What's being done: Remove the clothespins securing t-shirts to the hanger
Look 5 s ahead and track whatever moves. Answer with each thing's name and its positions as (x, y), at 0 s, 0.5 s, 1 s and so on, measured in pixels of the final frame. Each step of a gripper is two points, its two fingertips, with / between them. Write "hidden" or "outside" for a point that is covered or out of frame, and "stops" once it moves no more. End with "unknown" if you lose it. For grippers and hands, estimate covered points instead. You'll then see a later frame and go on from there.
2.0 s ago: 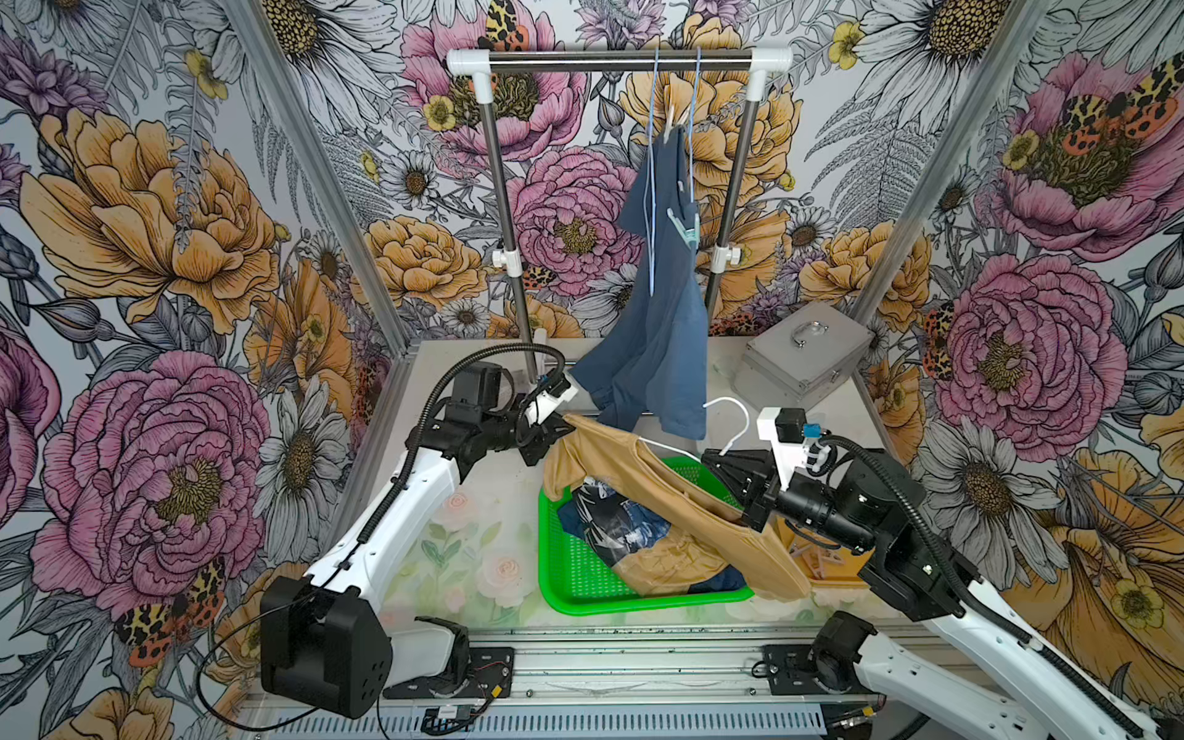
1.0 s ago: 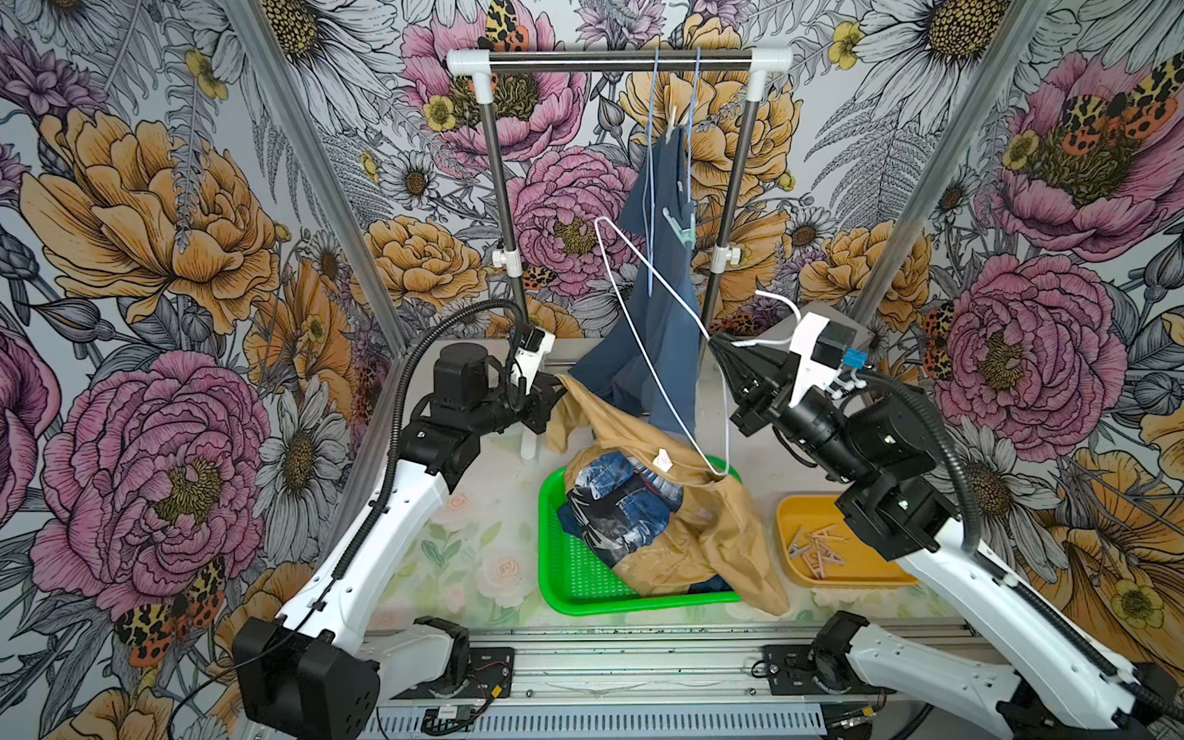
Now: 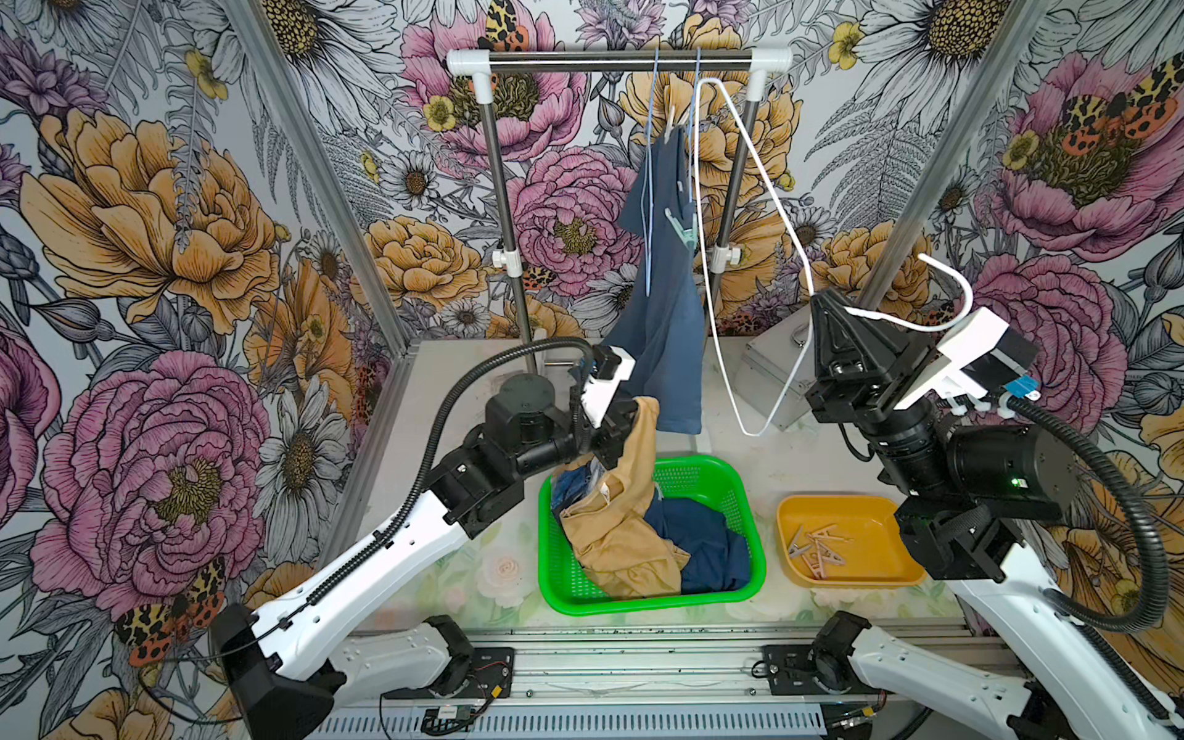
tan t-shirt: (620, 516) (627, 533) (632, 532) stops
white wire hanger: (788, 270) (831, 289) (805, 317) (779, 346) (727, 394) (677, 450) (673, 459) (672, 459) (660, 442) (653, 435) (645, 427)
robot's left gripper: (653, 403)/(654, 404) (667, 498)/(671, 503) (637, 479)/(669, 515) (615, 425)/(644, 475) (617, 385)/(636, 438) (633, 377)/(642, 416) (638, 393)/(641, 415) (642, 406)/(642, 410) (626, 395)/(626, 398) (608, 387)/(608, 389) (604, 385)/(605, 387)
robot's right gripper: (819, 294)/(822, 291) (848, 310)/(851, 307) (836, 319)/(840, 317) (800, 336)/(803, 334) (732, 374)/(734, 372) (669, 416)/(671, 414) (662, 416)/(665, 415) (656, 419)/(658, 417) (656, 428)/(672, 417) (703, 471)/(717, 460) (714, 491)/(717, 489)

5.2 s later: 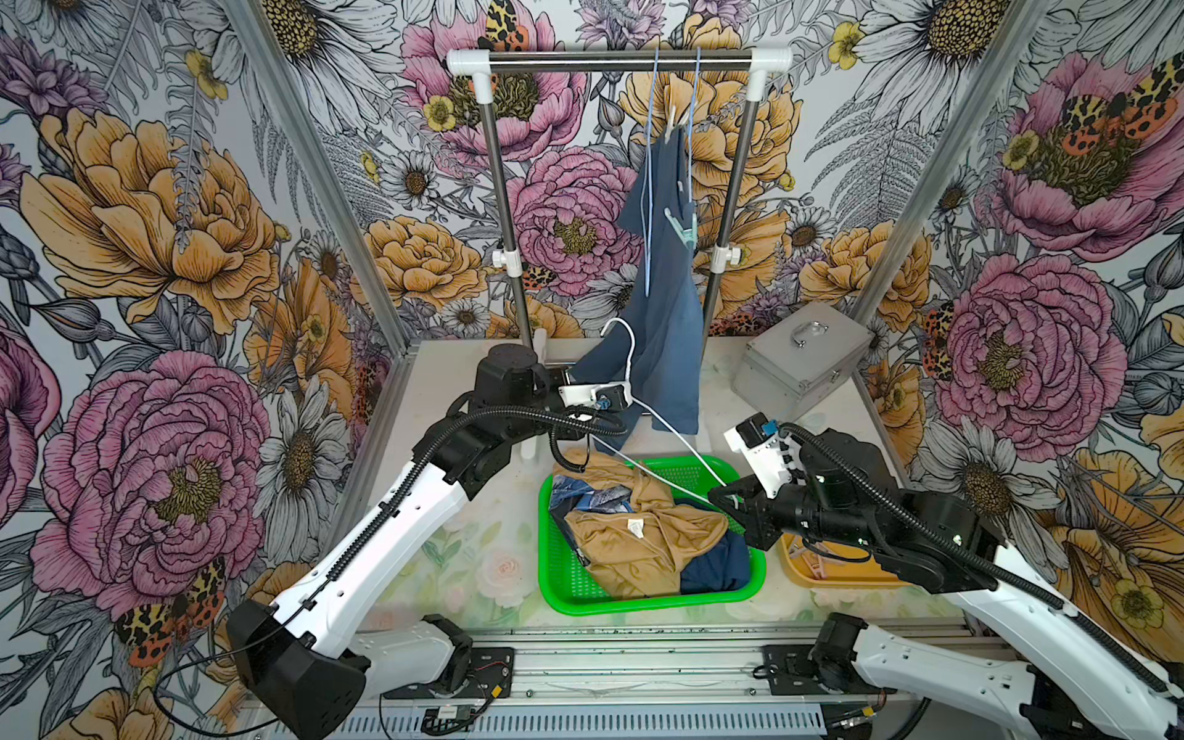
white wire hanger: (642, 424) (645, 398) (630, 361) (614, 315) (613, 275) (620, 239) (614, 208) (620, 183) (621, 175) (627, 174) (632, 173)
robot's left gripper: (604, 385)/(605, 388) (598, 370)/(608, 400) (562, 316)/(588, 342) (541, 276)/(570, 288) (547, 239)/(574, 247) (561, 202)/(587, 215) (571, 178)/(596, 192) (577, 176)/(601, 191) (577, 153)/(602, 171) stops
robot's right gripper: (710, 494)/(712, 493) (713, 475)/(714, 474) (674, 450)/(675, 449) (641, 410)/(643, 409) (623, 369)/(625, 368) (627, 329)/(629, 329) (620, 301)/(622, 301) (623, 277)/(625, 277) (627, 265)/(630, 265) stops

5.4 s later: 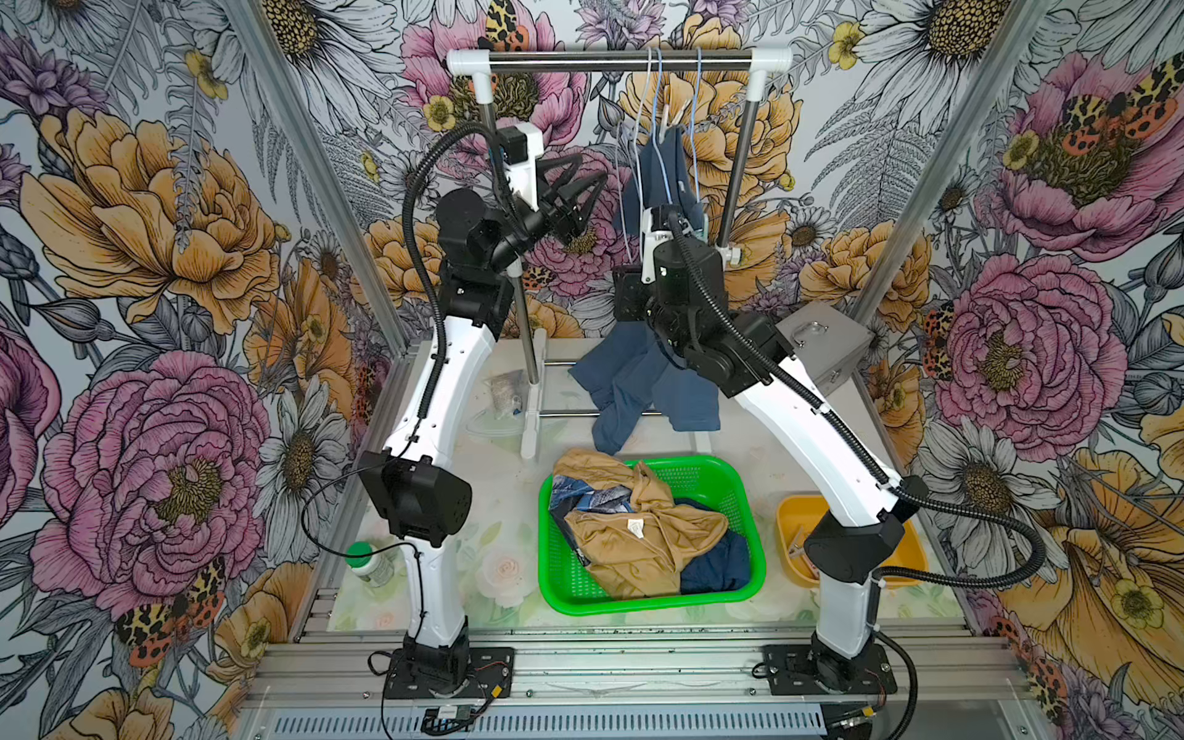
white wire hanger: (636, 172) (653, 175) (655, 179) (653, 179) (645, 179) (638, 179) (654, 178) stops
slate blue t-shirt: (655, 311) (655, 311) (655, 311) (655, 311) (655, 311) (655, 311) (663, 307) (667, 305) (667, 305) (670, 302) (678, 298)
mint green clothespin: hidden (696, 229) (695, 229) (693, 229) (689, 229) (686, 229) (709, 227) (723, 226) (723, 228) (733, 228) (741, 219)
robot's left gripper: (580, 156)/(604, 174) (582, 162)/(605, 179) (586, 171)/(609, 188) (609, 201)/(632, 220) (616, 206)/(641, 227) (612, 196)/(638, 217) (620, 159)/(647, 179) (626, 158)/(653, 173) (625, 148)/(651, 164) stops
robot's right gripper: (616, 269)/(639, 269) (608, 296)/(663, 295) (623, 339)/(682, 336) (685, 377)/(731, 375) (717, 316)/(762, 315) (692, 276)/(732, 276) (720, 260)/(732, 260) (725, 253)/(728, 253) (720, 256)/(728, 257) (731, 262)/(733, 262) (744, 246)/(746, 246)

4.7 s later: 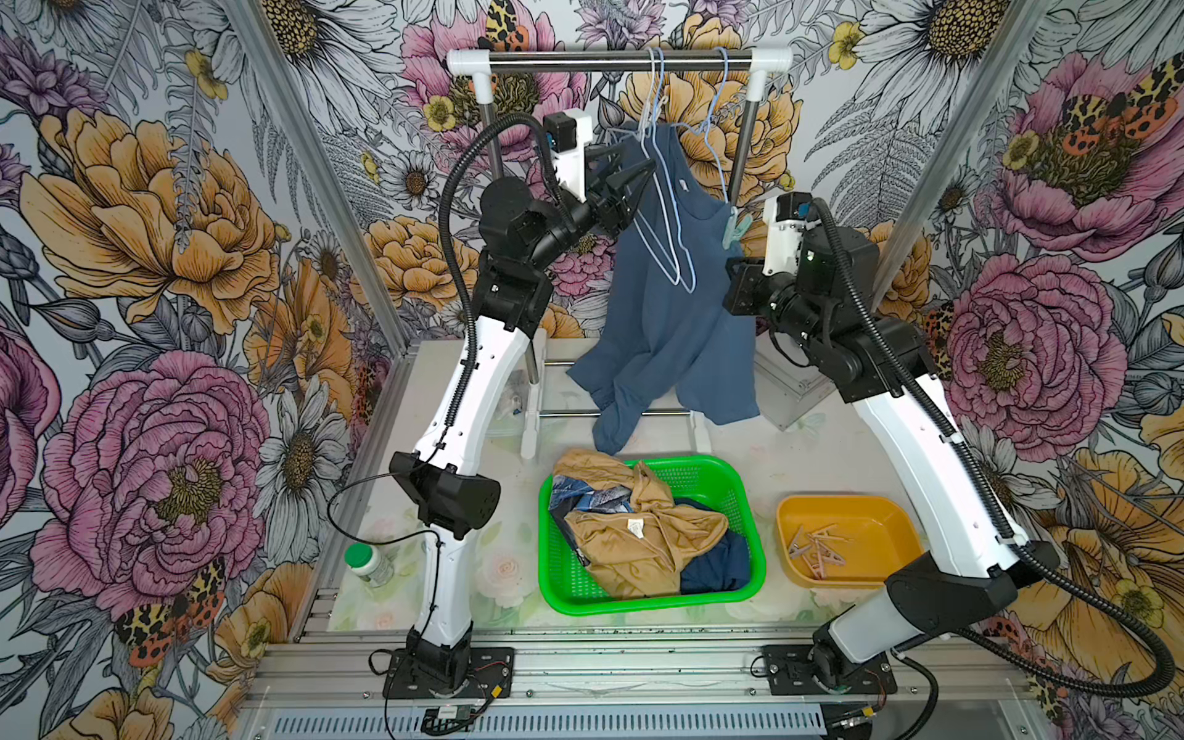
white wire hanger: (659, 179) (660, 179) (665, 178) (670, 176) (670, 176) (670, 176) (667, 178) (655, 179) (641, 176) (624, 175) (621, 177)
slate blue t-shirt: (672, 302) (681, 296) (693, 294) (713, 303) (758, 323) (831, 339) (892, 356) (849, 369) (746, 346) (696, 382) (668, 456)
light blue hanger: (703, 172) (705, 165) (715, 158) (732, 169) (792, 199) (894, 217) (980, 219) (903, 211) (754, 177) (688, 224) (643, 334)
mint green clothespin: (736, 228) (744, 215) (762, 209) (789, 226) (863, 273) (984, 324) (1095, 380) (1049, 354) (944, 274) (855, 296) (758, 375)
white clothespin: (648, 120) (648, 128) (653, 128) (670, 139) (727, 154) (804, 139) (846, 118) (741, 132) (585, 133) (540, 188) hidden
robot's left gripper: (627, 146)/(653, 162) (627, 140)/(654, 156) (627, 140)/(654, 156) (630, 148)/(657, 164) (642, 164)/(668, 180) (651, 191)/(677, 212) (679, 231)/(704, 259) (643, 258)/(669, 292) (591, 270)/(620, 304) (584, 274)/(613, 307) (580, 303)/(608, 335)
robot's right gripper: (732, 261)/(734, 261) (745, 246)/(747, 245) (762, 222)/(764, 222) (789, 253)/(791, 253) (843, 308)/(846, 307) (972, 357)/(975, 356) (1068, 398)/(1071, 397) (1033, 388)/(1036, 386) (919, 281)/(921, 278) (859, 314)/(861, 312) (752, 402)/(753, 400)

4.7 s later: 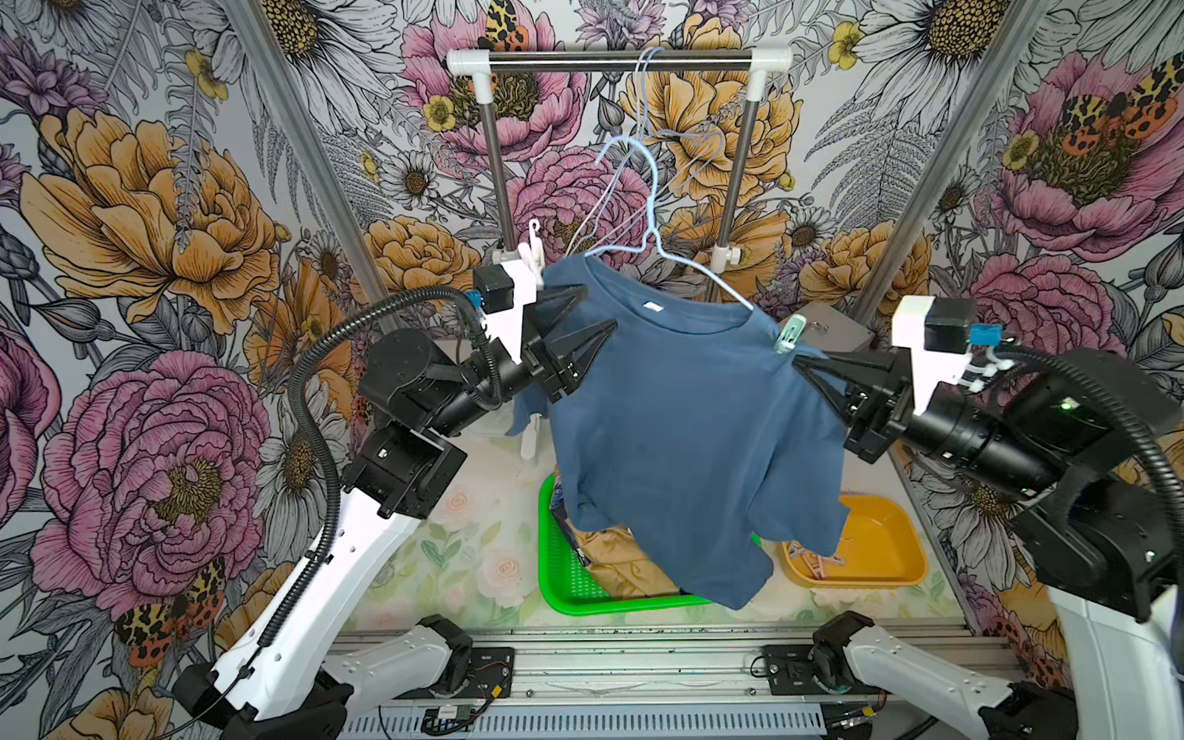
white wire hanger: (616, 176) (623, 178) (623, 178) (630, 179) (633, 179) (634, 179) (638, 179) (641, 179) stops
slate blue t-shirt: (679, 427) (660, 475) (657, 484) (657, 493) (657, 494) (657, 492) (657, 498) (657, 503) stops
light blue hanger: (653, 281) (636, 370) (642, 388) (644, 402) (644, 403) (642, 402) (643, 412) (644, 423) (643, 429) stops
mint green clothespin: (790, 333) (736, 403) (736, 431) (729, 445) (731, 446) (727, 448) (730, 447) (734, 446) (728, 451) (723, 458) (722, 461)
robot's left gripper: (585, 289)/(614, 321) (584, 310)/(612, 340) (611, 334)/(635, 356) (618, 367)/(641, 388) (629, 351)/(649, 369) (648, 345)/(657, 354) (651, 351)/(652, 352) (646, 365)/(647, 367) (655, 383)/(657, 385) (655, 393)/(657, 394) (654, 393)/(656, 395)
robot's right gripper: (794, 356)/(795, 354) (747, 418)/(749, 416) (743, 441)/(744, 439) (736, 459)/(737, 457) (737, 459)/(739, 457) (734, 461)/(735, 460) (735, 460)/(736, 458) (754, 470)/(791, 430) (751, 475)/(788, 425) (739, 477)/(760, 424) (724, 482)/(739, 431)

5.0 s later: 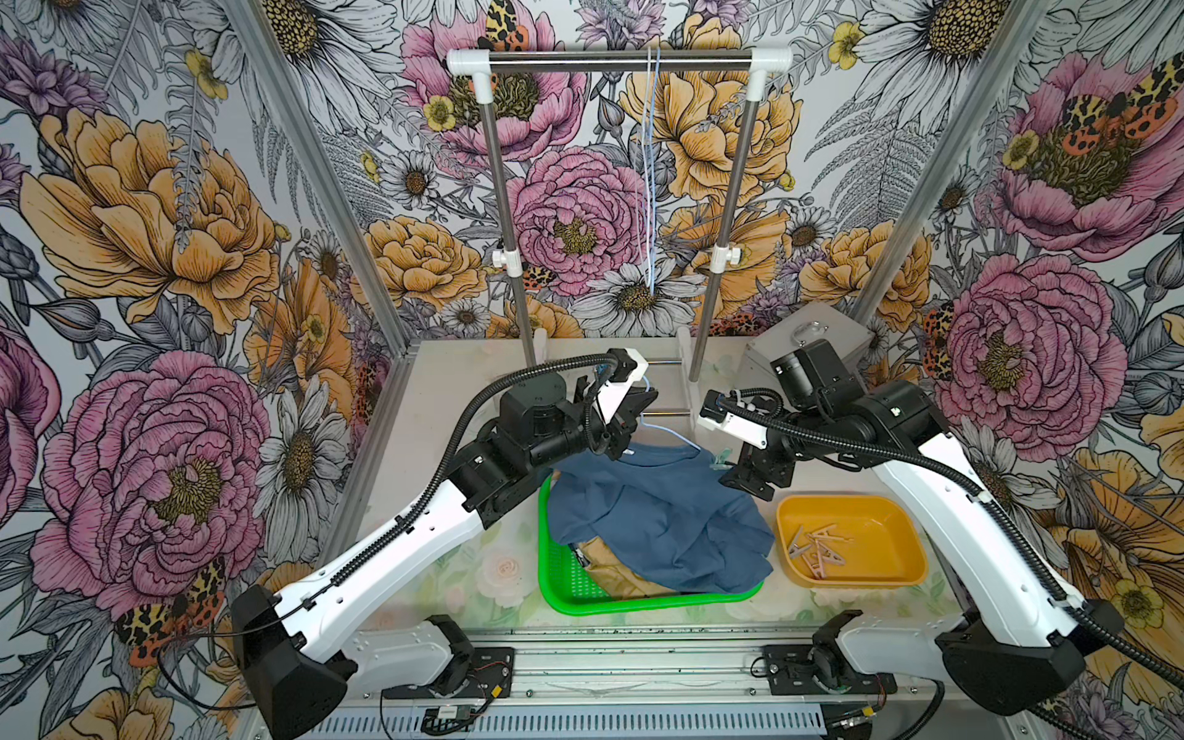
mint green clothespin: (722, 461) (722, 461) (722, 461) (733, 455) hidden hidden hidden (825, 551) stops
robot's right gripper: (723, 481)/(738, 431) (719, 473)/(727, 442) (720, 462)/(723, 448) (729, 454)/(732, 443) (811, 477)/(817, 467) (836, 529)/(844, 519) (829, 562)/(842, 545) (829, 557)/(853, 529) (832, 439)/(894, 410) (705, 431)/(740, 391) (653, 428)/(668, 395)

